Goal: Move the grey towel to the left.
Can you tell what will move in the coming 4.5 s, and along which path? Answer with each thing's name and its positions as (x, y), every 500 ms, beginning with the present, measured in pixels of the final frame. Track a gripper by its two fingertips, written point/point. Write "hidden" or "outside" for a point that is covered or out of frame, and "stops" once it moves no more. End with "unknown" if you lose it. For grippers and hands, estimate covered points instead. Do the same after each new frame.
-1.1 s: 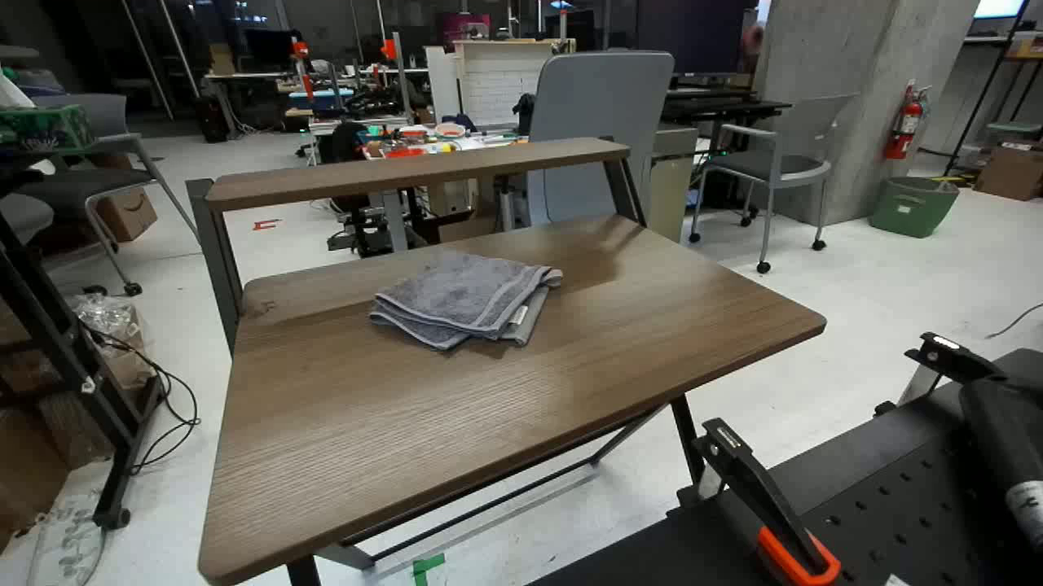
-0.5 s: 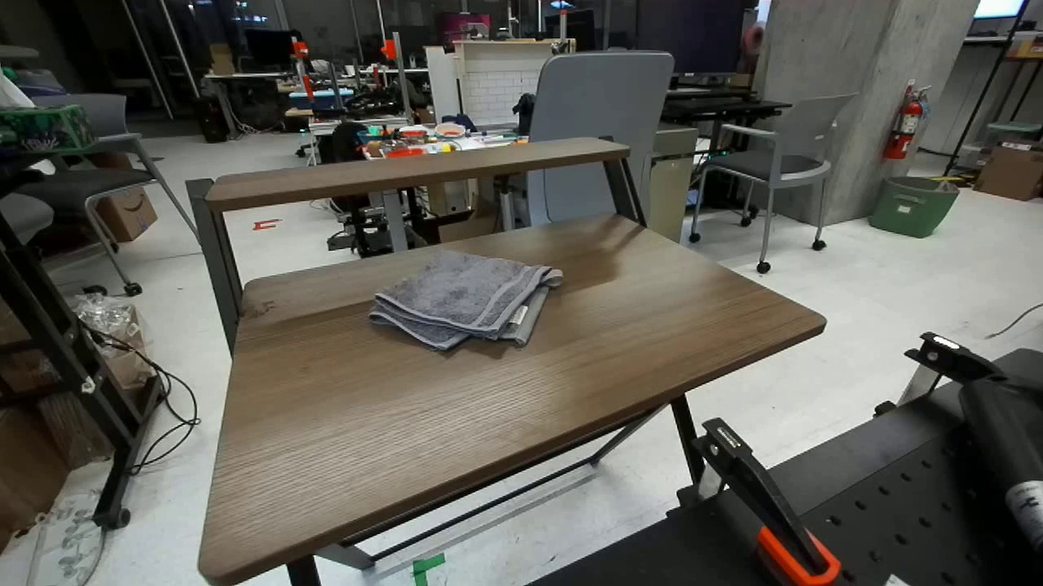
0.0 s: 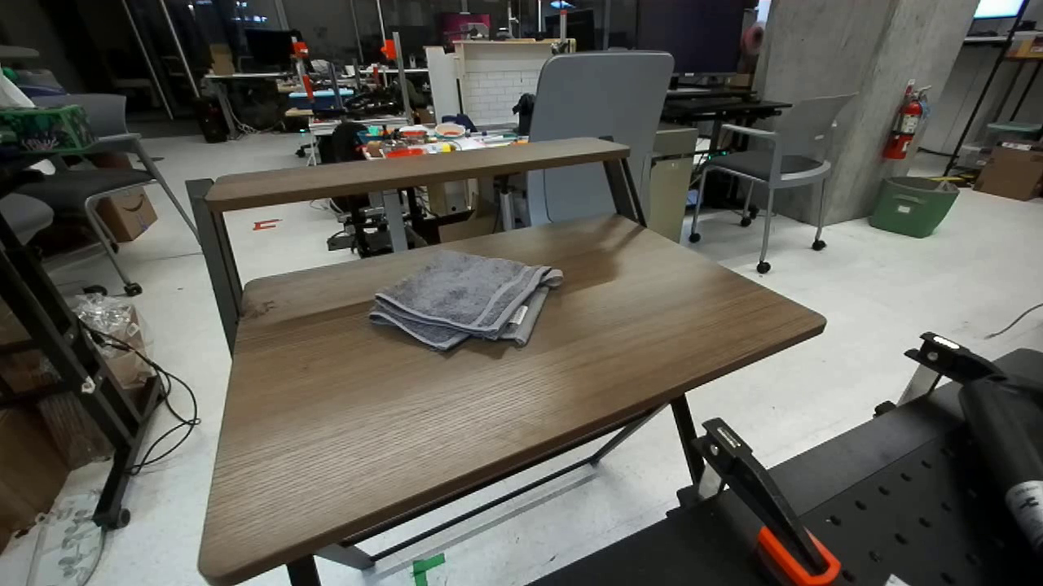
grey towel: (466, 300) (466, 300) (466, 300) (466, 300) (466, 300) (466, 300) (450, 303) (429, 308) (387, 324) (318, 355)
gripper: outside outside (567, 71)/(448, 69) (537, 179)/(444, 188) (513, 247)/(432, 260) (532, 250)/(462, 262) (523, 255)/(458, 266) (503, 290)/(440, 303) (437, 312)/(366, 328) (388, 340)/(306, 362)

